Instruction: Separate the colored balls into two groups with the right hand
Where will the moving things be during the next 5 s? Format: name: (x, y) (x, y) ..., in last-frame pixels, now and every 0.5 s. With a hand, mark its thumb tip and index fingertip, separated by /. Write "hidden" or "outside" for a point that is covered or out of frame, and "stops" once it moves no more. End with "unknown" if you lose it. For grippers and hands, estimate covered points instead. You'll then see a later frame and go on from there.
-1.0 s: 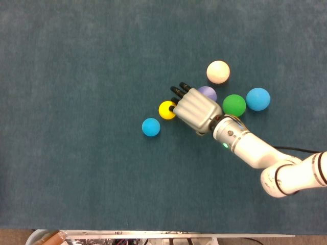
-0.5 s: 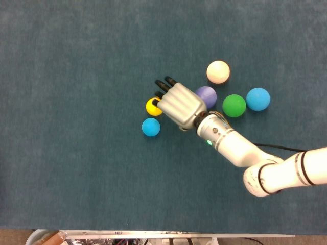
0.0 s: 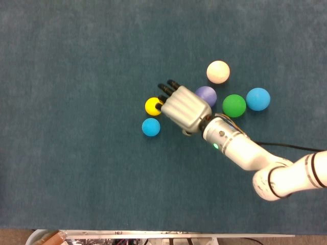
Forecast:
yellow ball: (154, 106) (154, 106) (154, 106) (154, 106) (153, 106) (146, 106) (129, 100) (113, 90) (114, 91) stops
small blue ball: (151, 127) (149, 127) (142, 127) (140, 127) (142, 127) (143, 127) (143, 127) (142, 126) (140, 125) (134, 121) (126, 112)
robot hand: (162, 108)/(158, 107) (157, 125)/(157, 126) (146, 127)/(146, 128) (150, 117)/(151, 118) (164, 112)/(164, 113) (153, 110)/(151, 110) (141, 111)/(140, 111) (149, 128)/(149, 129) (145, 132)/(145, 133) (139, 119)/(139, 119) (139, 105)/(139, 106)

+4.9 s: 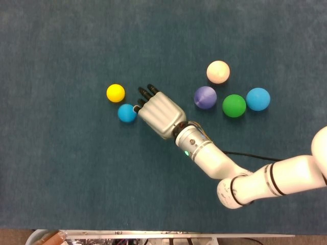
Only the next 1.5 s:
small blue ball: (127, 113) (122, 108) stops
robot hand: (136, 109)/(136, 109) (148, 92)/(150, 91) (217, 61)/(222, 61) outside

